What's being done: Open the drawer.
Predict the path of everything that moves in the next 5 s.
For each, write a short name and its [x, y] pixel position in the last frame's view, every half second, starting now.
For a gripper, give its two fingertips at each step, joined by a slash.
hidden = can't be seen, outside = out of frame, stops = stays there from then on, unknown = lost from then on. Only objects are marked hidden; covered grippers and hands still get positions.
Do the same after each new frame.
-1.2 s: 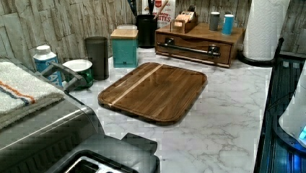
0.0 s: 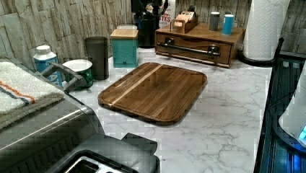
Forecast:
wooden drawer with black bar handle: [198, 44] [198, 44] [198, 44] [198, 44] [198, 44] [198, 44] [198, 44] [198, 44] [198, 44] [197, 44] [193, 48]
robot gripper: [138, 30]/[153, 26] [149, 34]/[163, 29] [160, 34]/[173, 29] [169, 34]/[181, 28] [174, 41]/[185, 35] [177, 49]/[188, 43] [176, 55]/[187, 48] [176, 61]/[186, 52] [176, 62]/[186, 54] [174, 63]/[184, 54] [166, 67]/[177, 59]

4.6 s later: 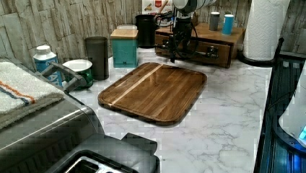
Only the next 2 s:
wooden drawer with black bar handle: [197, 45] [192, 49] [184, 55] stops
robot gripper: [173, 63]/[183, 55] [164, 68]/[175, 60] [153, 77]/[166, 68] stops

